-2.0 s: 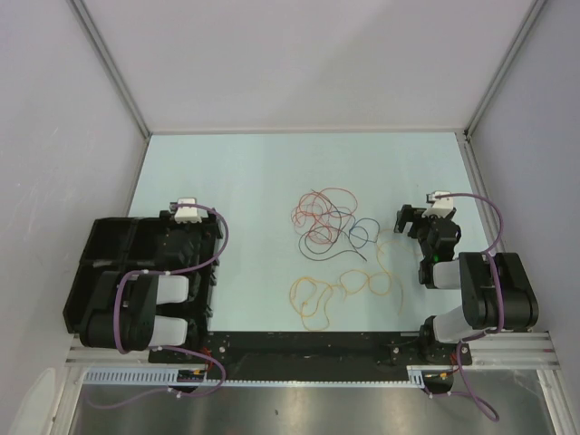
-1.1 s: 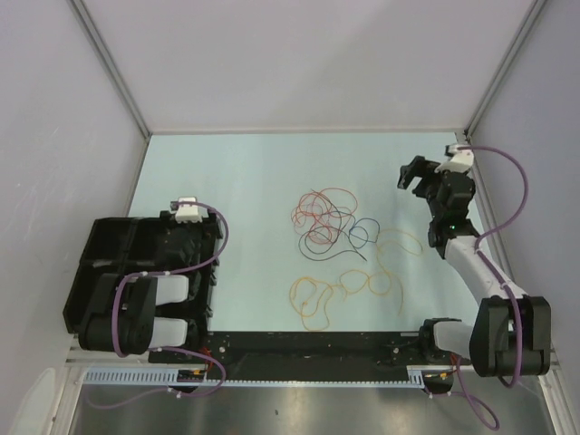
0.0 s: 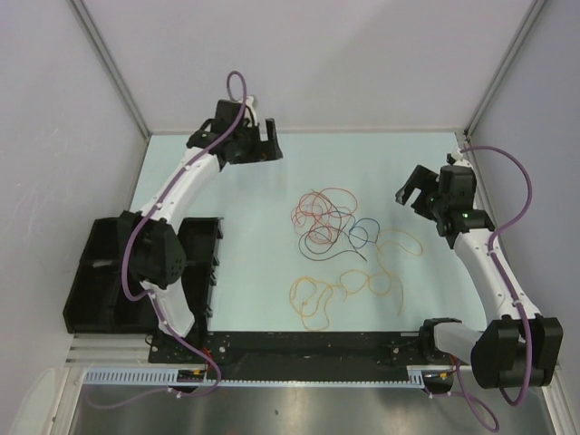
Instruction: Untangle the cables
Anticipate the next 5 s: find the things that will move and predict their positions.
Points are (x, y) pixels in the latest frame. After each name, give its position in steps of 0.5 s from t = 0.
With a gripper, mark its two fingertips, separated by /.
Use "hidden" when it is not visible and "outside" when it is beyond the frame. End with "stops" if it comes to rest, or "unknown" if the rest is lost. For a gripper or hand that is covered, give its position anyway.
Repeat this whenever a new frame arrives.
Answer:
pink cable: (315, 211) (315, 211) (315, 211) (315, 210) (315, 207) (302, 161) (163, 186) (204, 181) (179, 178) (185, 168) (174, 179)
robot's left gripper: (253, 159)/(281, 156) (282, 172)/(311, 177) (297, 206)/(324, 214) (323, 214)/(334, 218) (330, 202)/(330, 202) (279, 107)/(279, 107) (173, 97)/(173, 97) (167, 119)/(167, 119) (136, 77)/(136, 77) (137, 90)/(137, 90) (132, 99)/(132, 99)
robot's right gripper: (398, 194)/(425, 207) (392, 208)/(420, 221) (389, 215)/(417, 227) (385, 219)/(415, 228) (384, 215)/(414, 224) (369, 207)/(397, 217) (362, 209)/(386, 221) (369, 212)/(395, 224) (371, 211)/(396, 224) (369, 212)/(394, 225) (367, 215)/(392, 228)

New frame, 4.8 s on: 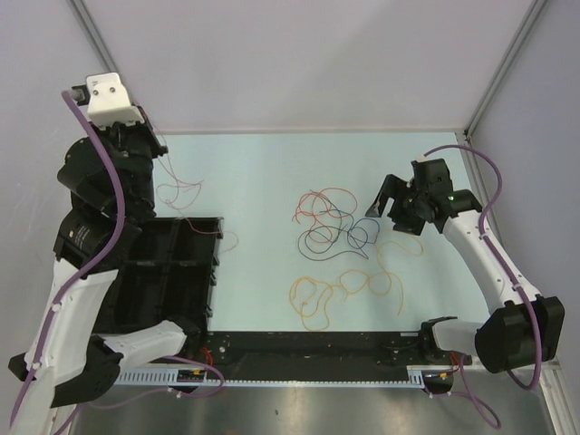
pink cable: (184, 192) (155, 154) (124, 131) (88, 161) (79, 161) (102, 135) (127, 149) (150, 171) (170, 198) (186, 216) (190, 224)
robot's left gripper: (138, 110)/(138, 110) (93, 51)/(93, 51) (43, 27)/(43, 27) outside outside outside (53, 5)/(53, 5) (101, 67)/(101, 67) (135, 138)/(135, 138) (162, 148)/(162, 148) (170, 174)/(170, 174)
robot's right gripper: (367, 214)/(393, 227) (366, 215)/(392, 228) (364, 214)/(389, 227) (359, 211)/(384, 224) (356, 211)/(380, 223) (355, 211)/(380, 223) (356, 213)/(381, 226) (357, 216)/(382, 228) (351, 220)/(376, 232) (346, 220)/(371, 232) (346, 223)/(371, 234)

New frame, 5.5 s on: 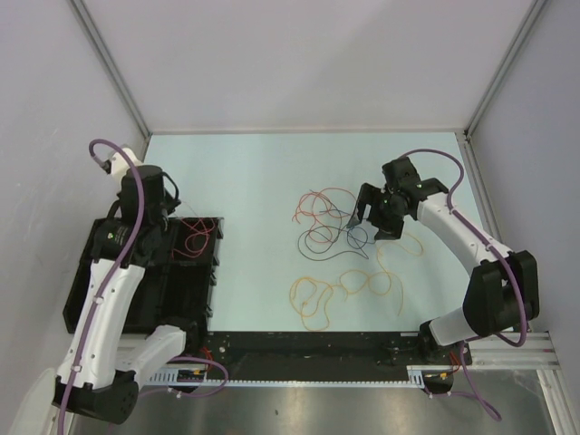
robot's left gripper: (160, 195)/(160, 195) (154, 202)/(154, 202) (167, 195)/(167, 195) (185, 230)/(185, 230) (192, 246)/(192, 246) (177, 222)/(197, 213) (217, 206)/(244, 204) (286, 230)/(307, 238) (293, 243)/(310, 252) (299, 238)/(315, 244) (304, 240)/(304, 240)
robot's right gripper: (348, 226)/(374, 237) (348, 228)/(374, 238) (349, 228)/(375, 238) (350, 230)/(377, 240) (350, 231)/(376, 240) (349, 230)/(375, 239) (346, 227)/(371, 236) (362, 227)/(390, 238) (379, 232)/(406, 246) (387, 235)/(415, 248) (389, 235)/(417, 248)

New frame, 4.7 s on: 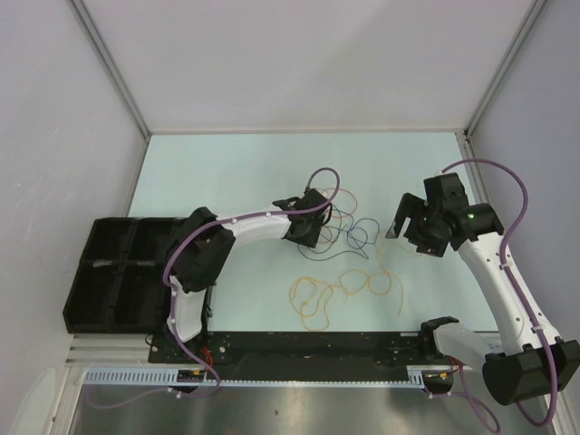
dark brown cable: (325, 245) (325, 246) (300, 200) (257, 193) (198, 202) (163, 209) (149, 215) (144, 218) (148, 220) (157, 223) (156, 226)
robot's left gripper: (299, 240)/(311, 244) (298, 241)/(298, 241) (280, 182)/(280, 182) (233, 167)/(233, 167) (168, 182)/(168, 182) (134, 196)/(134, 196) (112, 202)/(112, 202) (107, 200)/(107, 200) (122, 211)/(122, 211) (147, 217)/(147, 217) (134, 225)/(134, 225)
robot's right gripper: (388, 235)/(417, 248) (386, 235)/(414, 247) (352, 221)/(376, 233) (329, 212)/(351, 222) (330, 213)/(351, 223) (328, 218)/(350, 227) (332, 222)/(356, 228) (313, 225)/(337, 231) (316, 225)/(341, 232) (315, 227)/(339, 233) (318, 233)/(343, 240)

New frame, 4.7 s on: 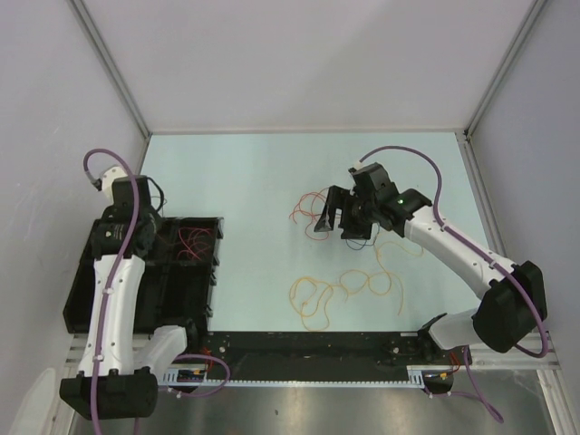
robot's left gripper: (146, 222)/(146, 222) (127, 225)/(127, 225) (126, 222)/(126, 222) (122, 220)/(122, 220) (126, 222)/(126, 222) (141, 244)/(141, 244) (143, 243)/(150, 238) (134, 235)/(152, 221) (126, 233)/(149, 214) (178, 205)/(205, 193) (209, 179)/(236, 174)
robot's right gripper: (316, 229)/(340, 236) (318, 235)/(343, 241) (319, 238)/(344, 243) (322, 235)/(347, 240) (322, 236)/(347, 241) (320, 239)/(345, 244) (320, 239)/(344, 244) (311, 228)/(334, 236) (309, 219)/(331, 228) (327, 217)/(351, 227) (342, 221)/(367, 228)

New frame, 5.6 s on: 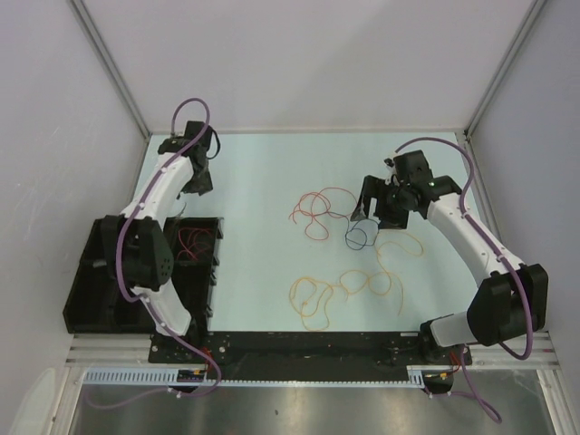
robot's left gripper: (177, 197)/(197, 194) (174, 205)/(188, 204) (181, 207)/(183, 206) (169, 205)/(169, 205) (144, 210)/(144, 210) (152, 239)/(152, 239) (157, 236)/(158, 236) (146, 235)/(159, 231) (126, 219)/(155, 208) (199, 185)/(227, 183) (286, 181)/(305, 184)
robot's right gripper: (352, 219)/(378, 226) (351, 220)/(377, 227) (351, 222)/(376, 229) (349, 222)/(375, 229) (345, 223)/(369, 230) (340, 226)/(364, 232) (339, 228)/(364, 233) (341, 227)/(365, 233) (341, 228)/(365, 234) (343, 226)/(368, 232) (360, 221)/(386, 230)

